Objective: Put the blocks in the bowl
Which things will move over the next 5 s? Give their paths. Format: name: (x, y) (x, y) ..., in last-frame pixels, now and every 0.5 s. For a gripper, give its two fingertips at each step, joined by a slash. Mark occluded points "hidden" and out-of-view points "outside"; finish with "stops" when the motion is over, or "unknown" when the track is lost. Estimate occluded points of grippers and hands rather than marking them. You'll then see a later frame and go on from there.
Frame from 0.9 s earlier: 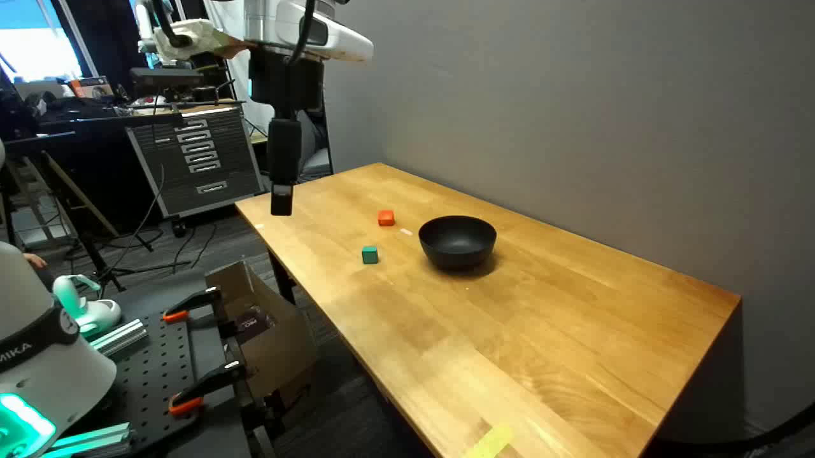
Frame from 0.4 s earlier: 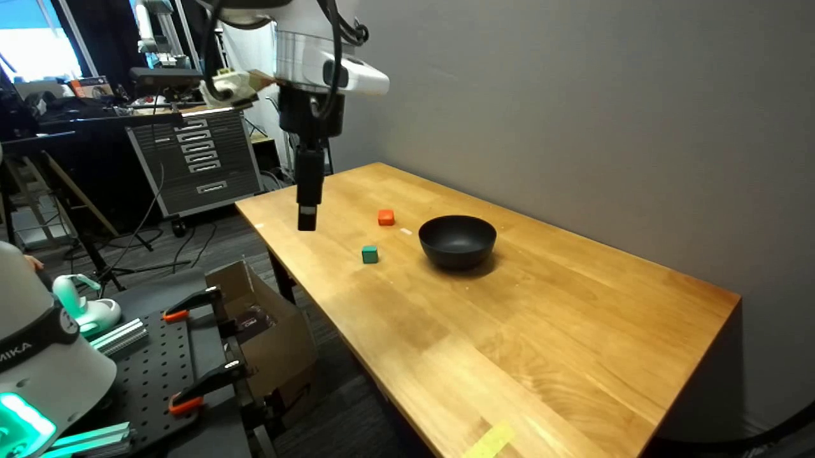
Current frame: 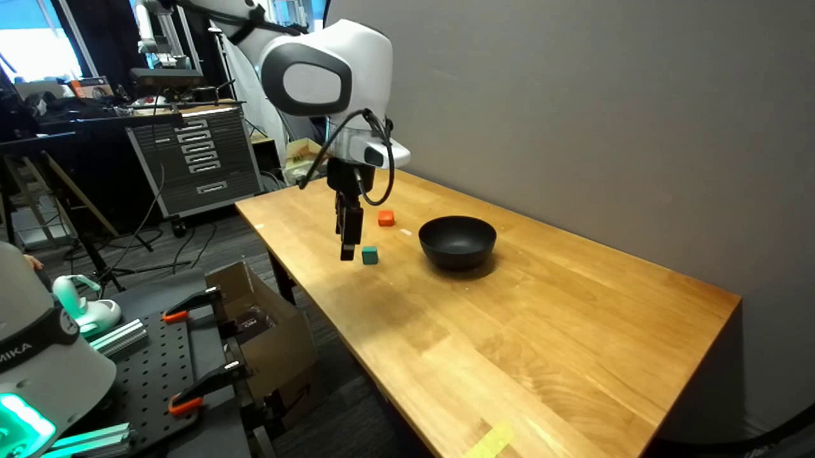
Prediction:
green block: (369, 254) (369, 254) (369, 254) (370, 257) (396, 239) (423, 229) (447, 229) (463, 238) stops
gripper: (347, 259)/(341, 235) (368, 265)/(362, 246) (373, 263)/(368, 245) (368, 265)/(366, 257) (390, 252)/(388, 248) (428, 225)/(424, 223) (447, 234)/(437, 231) (413, 223)/(398, 217) (388, 221)/(377, 211) (380, 222)/(372, 209) (388, 223)/(380, 210)

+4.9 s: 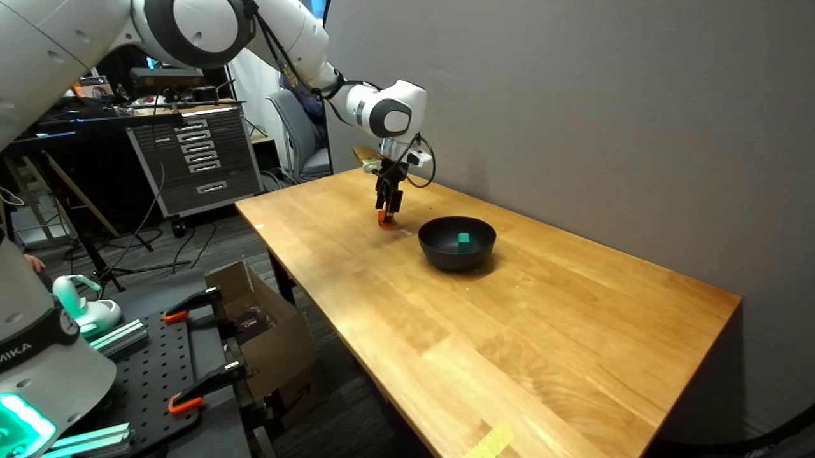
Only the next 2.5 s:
red block: (386, 218) (387, 218) (418, 204) (451, 189) (443, 248) (446, 246)
gripper: (387, 222)/(379, 209) (388, 229)/(383, 221) (410, 219)/(405, 214) (452, 198)/(447, 195) (455, 221)/(443, 213) (413, 241)/(395, 222)

